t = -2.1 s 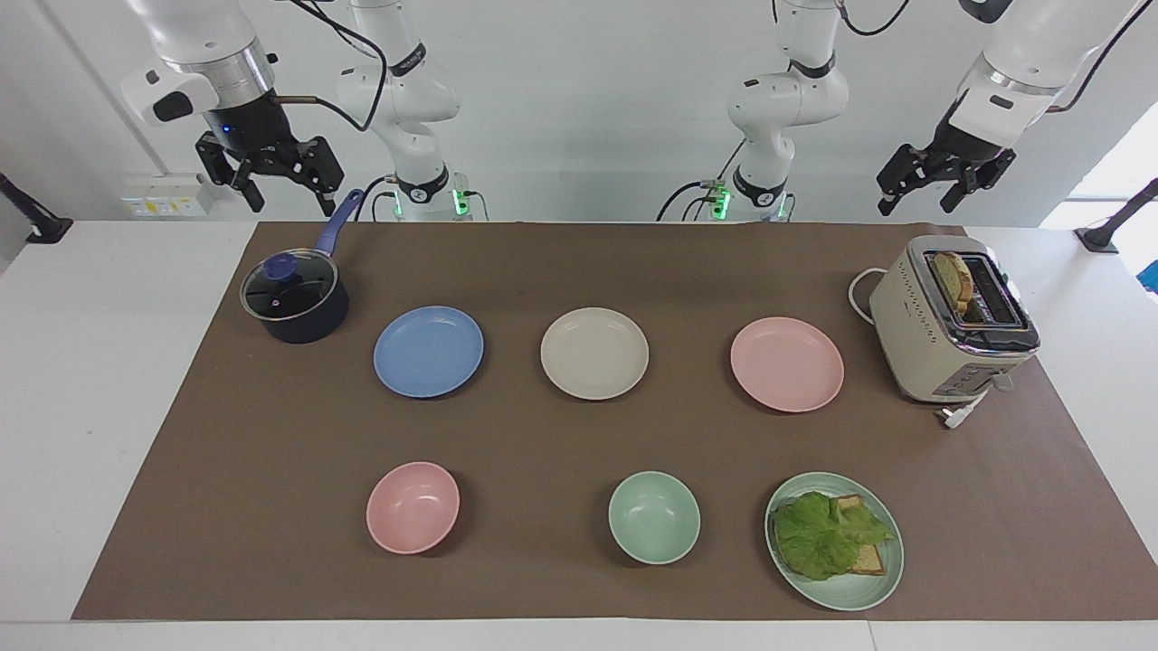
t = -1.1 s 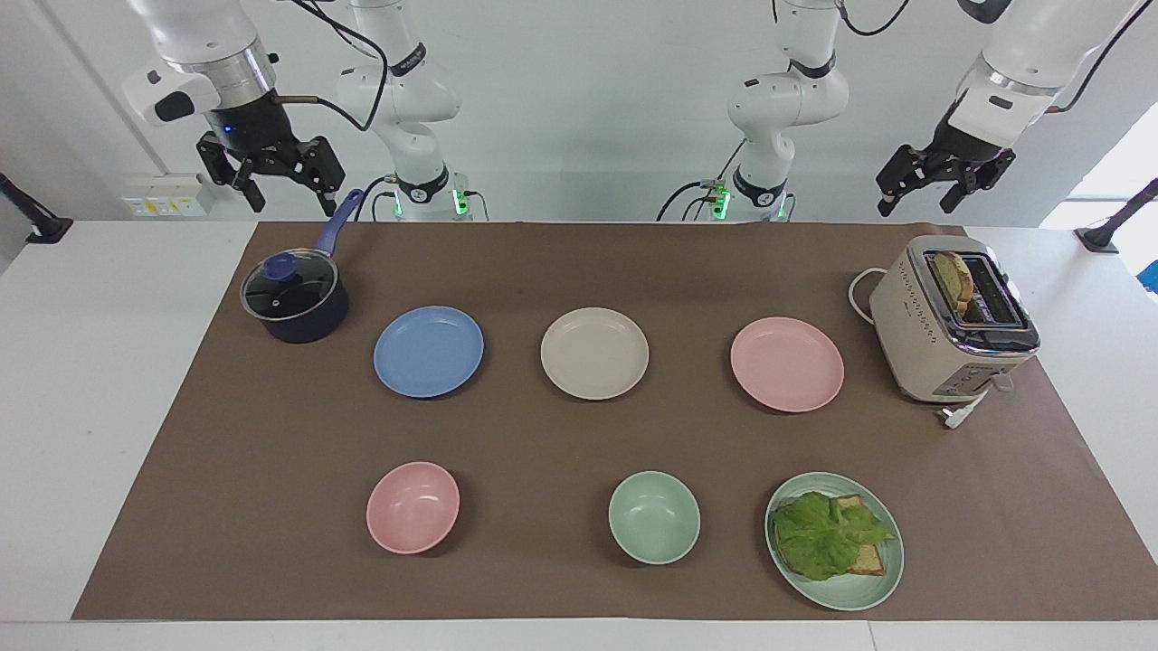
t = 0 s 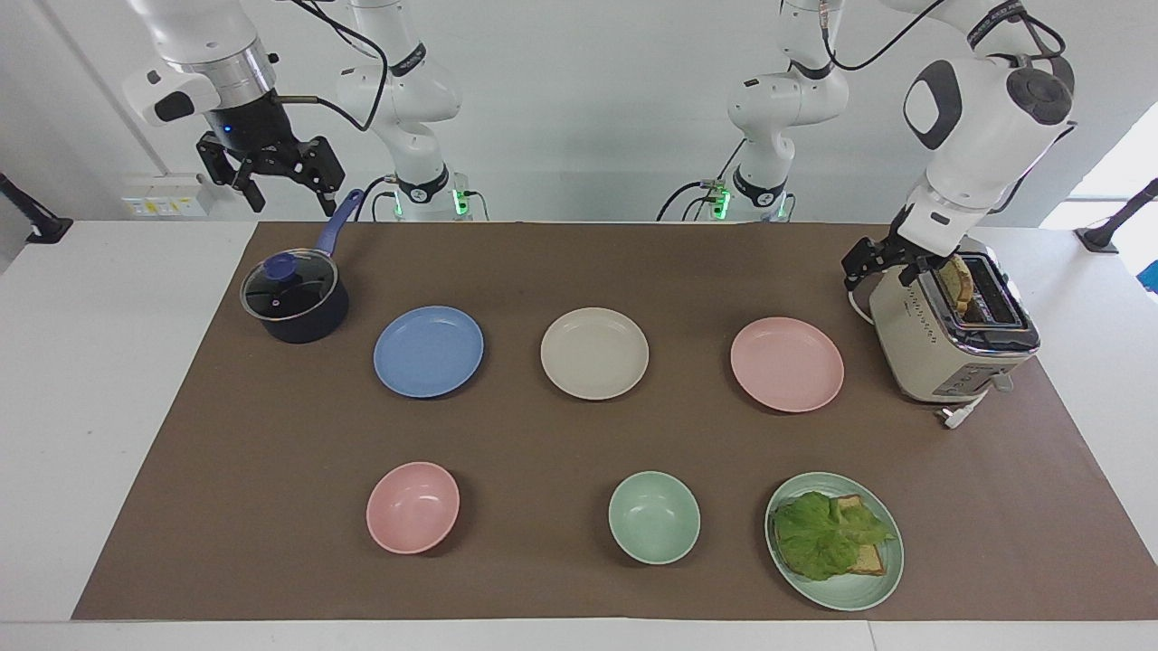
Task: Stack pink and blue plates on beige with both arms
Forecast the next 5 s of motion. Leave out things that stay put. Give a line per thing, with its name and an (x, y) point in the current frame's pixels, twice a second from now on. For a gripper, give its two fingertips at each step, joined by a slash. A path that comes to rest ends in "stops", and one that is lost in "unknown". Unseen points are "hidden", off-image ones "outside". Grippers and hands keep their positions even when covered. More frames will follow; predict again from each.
pink plate: (787, 363) (787, 363) (787, 363) (787, 363) (783, 365) (778, 367) (798, 360) (727, 352) (616, 334) (594, 344) (597, 346)
robot's left gripper: (851, 286)/(902, 282) (826, 326)/(872, 321) (814, 347)/(857, 342) (805, 355)/(848, 350) (816, 358)/(831, 357) (825, 360)/(828, 359) (850, 348)/(853, 348) (779, 332)/(782, 331) (665, 313)/(667, 312) (640, 328)/(643, 328) (641, 330)/(644, 329)

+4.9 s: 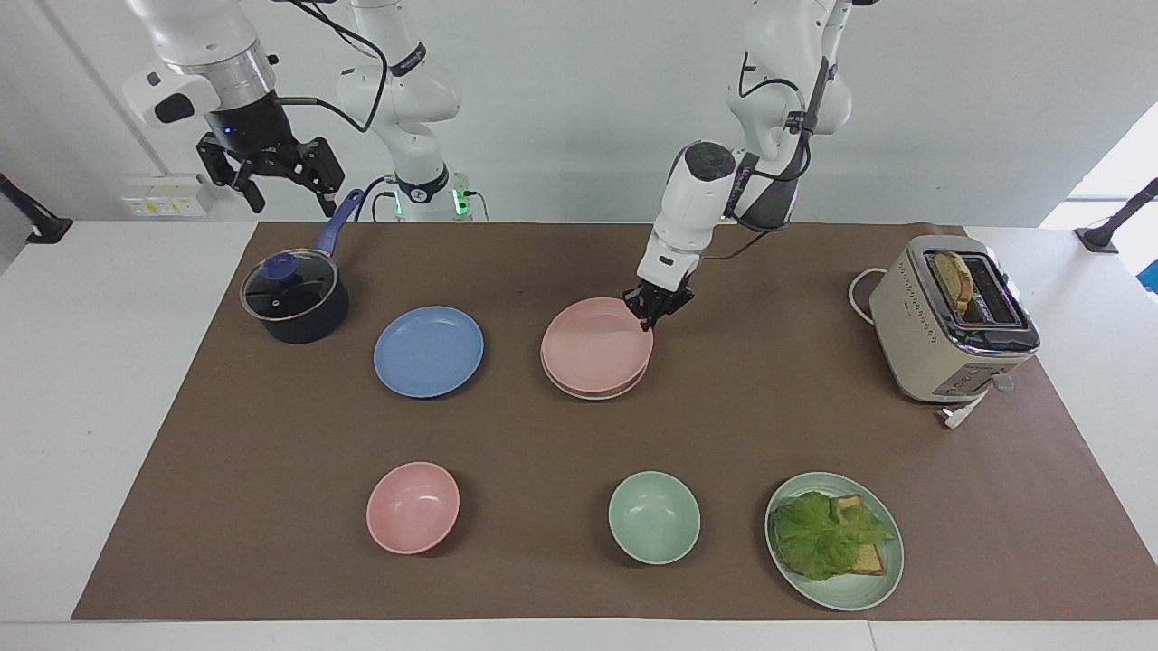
robot's left gripper: (642, 329)/(645, 329) (639, 330)/(642, 330) (626, 330)/(660, 325) (701, 317)/(748, 309) (781, 286)/(832, 282) (836, 256)/(892, 255) (863, 222)/(922, 222) (869, 212)/(930, 212) (871, 201)/(932, 201) stops
robot's right gripper: (262, 207)/(328, 211) (262, 208)/(328, 212) (262, 208)/(329, 212) (260, 208)/(327, 212) (258, 218)/(322, 224) (277, 288)/(334, 293) (312, 329)/(363, 332) (331, 350)/(379, 352) (349, 359)/(389, 360) (371, 361)/(380, 362) (380, 357)/(382, 357)

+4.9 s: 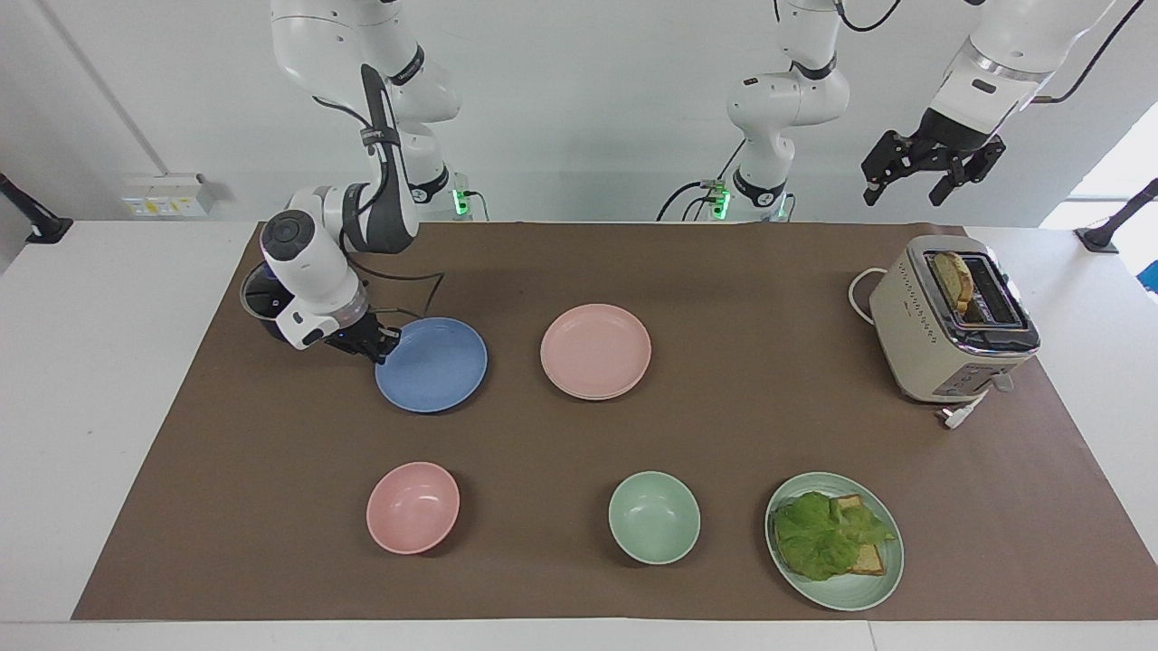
blue plate: (431, 363) (450, 348) (506, 335) (568, 352) (595, 358) (595, 353) stops
robot's right gripper: (377, 360)/(380, 360) (390, 341)/(392, 341) (450, 333)/(453, 333) (512, 350)/(514, 350) (539, 356)/(541, 356) (540, 352)/(542, 352) (540, 342)/(542, 342) (535, 341)/(554, 340) (483, 344)/(530, 341) (344, 297)/(397, 303) (285, 232)/(345, 243)

